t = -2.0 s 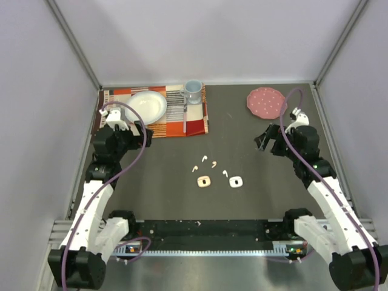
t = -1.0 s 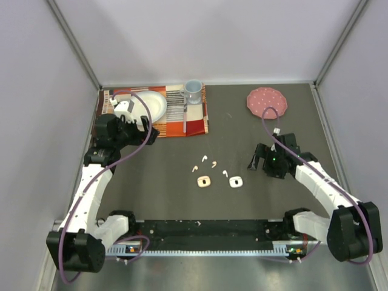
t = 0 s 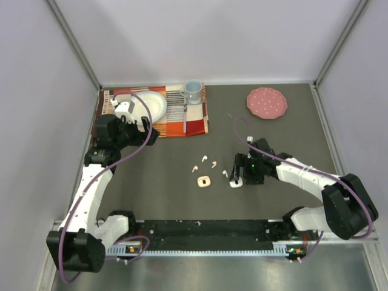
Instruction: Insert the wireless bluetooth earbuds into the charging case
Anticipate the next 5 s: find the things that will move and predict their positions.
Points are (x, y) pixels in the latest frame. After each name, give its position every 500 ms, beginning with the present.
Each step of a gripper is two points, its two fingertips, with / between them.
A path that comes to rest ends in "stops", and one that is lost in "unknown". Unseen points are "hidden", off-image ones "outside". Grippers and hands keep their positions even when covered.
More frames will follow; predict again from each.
white charging case: (236, 182) (233, 182) (232, 184) (231, 184) (231, 184) (231, 184) (231, 183) (231, 183) (232, 181) (230, 173) (220, 153)
robot's left gripper: (140, 132)/(158, 132) (140, 132)/(158, 133) (140, 132)/(158, 133) (140, 132)/(158, 133) (140, 132)/(158, 133) (140, 132)/(158, 133) (139, 132)/(157, 133) (137, 132)/(156, 132) (135, 132)/(154, 132) (137, 132)/(155, 131) (174, 135)/(182, 135)
robot's right gripper: (230, 180)/(246, 183) (227, 184)/(239, 185) (230, 176)/(246, 172) (232, 186)/(242, 173) (231, 187)/(239, 174) (231, 188)/(239, 176) (231, 187)/(238, 176) (230, 187)/(237, 177) (231, 186)/(236, 179) (230, 178)/(235, 171) (220, 157)/(225, 148)

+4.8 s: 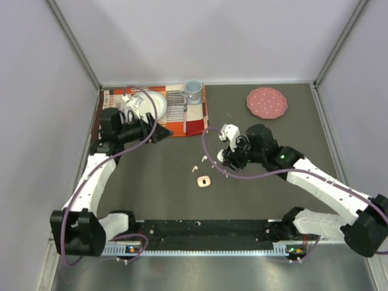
white charging case: (222, 156) (216, 146) (213, 145) (212, 144) (212, 143) (212, 143) (203, 132) (198, 138) (201, 146) (204, 151) (204, 151)
robot's left gripper: (163, 132)/(173, 133) (193, 137)/(201, 140) (203, 140)/(211, 143) (207, 145)/(213, 147) (211, 147)/(213, 147) (210, 146)/(212, 147) (200, 129)/(203, 131) (198, 140)/(200, 144) (202, 149)/(204, 153) stops
robot's right gripper: (223, 162)/(227, 154) (215, 152)/(219, 143) (211, 152)/(215, 143) (210, 151)/(214, 143) (210, 151)/(214, 142) (209, 152)/(215, 141) (215, 145)/(232, 136) (213, 141)/(219, 149) (213, 139)/(214, 151) (205, 146)/(205, 156) (205, 146)/(205, 153)

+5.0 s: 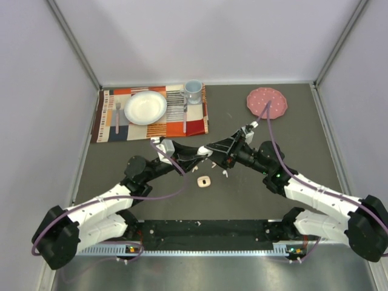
robot's right gripper: (205, 146)/(205, 153) (205, 145)/(205, 152) (206, 144)/(206, 150) (206, 145)/(206, 152) (206, 145)/(205, 152) (206, 145)/(206, 151) (207, 147)/(206, 153) (208, 147)/(207, 153) (208, 147)/(207, 153) (208, 145)/(207, 158) (217, 144)/(229, 140)

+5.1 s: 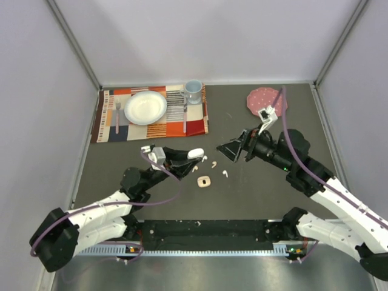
white charging case: (195, 154) (202, 159) (203, 161) (203, 160) (204, 158) (203, 158) (202, 161) (201, 160) (194, 159) (188, 163) (186, 165)
robot's left gripper: (199, 152)/(202, 157) (205, 157)/(207, 163) (208, 159)/(209, 165) (208, 158)/(209, 164) (208, 156)/(210, 162) (208, 157)/(209, 163) (207, 163)/(208, 169) (205, 160)/(206, 165) (198, 160)/(200, 165) (190, 164)/(193, 169) (190, 166)/(192, 171)
robot's right gripper: (216, 146)/(230, 141) (211, 161)/(225, 151) (208, 161)/(223, 152) (207, 160)/(220, 151) (207, 160)/(221, 151) (207, 159)/(221, 151) (206, 153)/(220, 146) (206, 151)/(220, 143) (226, 141)/(245, 141) (228, 159)/(245, 158) (226, 168)/(238, 166)

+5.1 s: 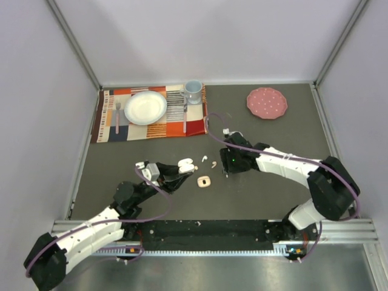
white earbud: (225, 173) (225, 173) (225, 173) (225, 173) (226, 173) hidden hidden (210, 147) (205, 150) (197, 155) (193, 160)
robot's right gripper: (224, 172)/(235, 170) (220, 173)/(229, 171) (222, 172)/(229, 170) (222, 173)/(228, 170) (224, 172)/(225, 171) (223, 166)/(225, 166) (219, 148)/(220, 147) (212, 144)/(214, 143) (204, 149)/(206, 148) (196, 153)/(198, 152) (192, 159)/(194, 158)

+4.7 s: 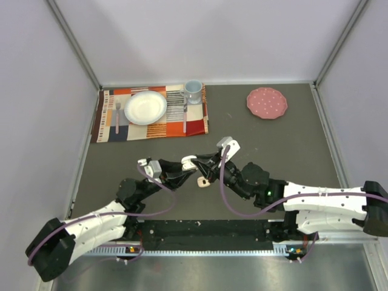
white charging case: (189, 163) (189, 163) (189, 162) (189, 162) (189, 162) (189, 162) (189, 161) (188, 160) (188, 159) (185, 152) (177, 147)
white earbud: (193, 160) (192, 160) (192, 160) (192, 160) (192, 160) (192, 161) (192, 161) (192, 161) (191, 161) (189, 154) (181, 148)
robot's left gripper: (193, 164)/(196, 169) (193, 163)/(196, 168) (193, 163)/(196, 168) (193, 163)/(196, 168) (193, 162)/(195, 167) (193, 162)/(195, 167) (193, 162)/(195, 167) (192, 161)/(195, 165) (191, 160)/(194, 164) (189, 154)/(193, 159) (184, 146)/(188, 151)
robot's right gripper: (193, 157)/(195, 156) (192, 159)/(194, 158) (194, 157)/(195, 156) (194, 158)/(195, 157) (194, 159)/(195, 157) (194, 159)/(195, 157) (194, 159)/(196, 157) (190, 163)/(198, 156) (196, 160)/(212, 147) (214, 138)/(231, 133) (209, 145)/(228, 147)

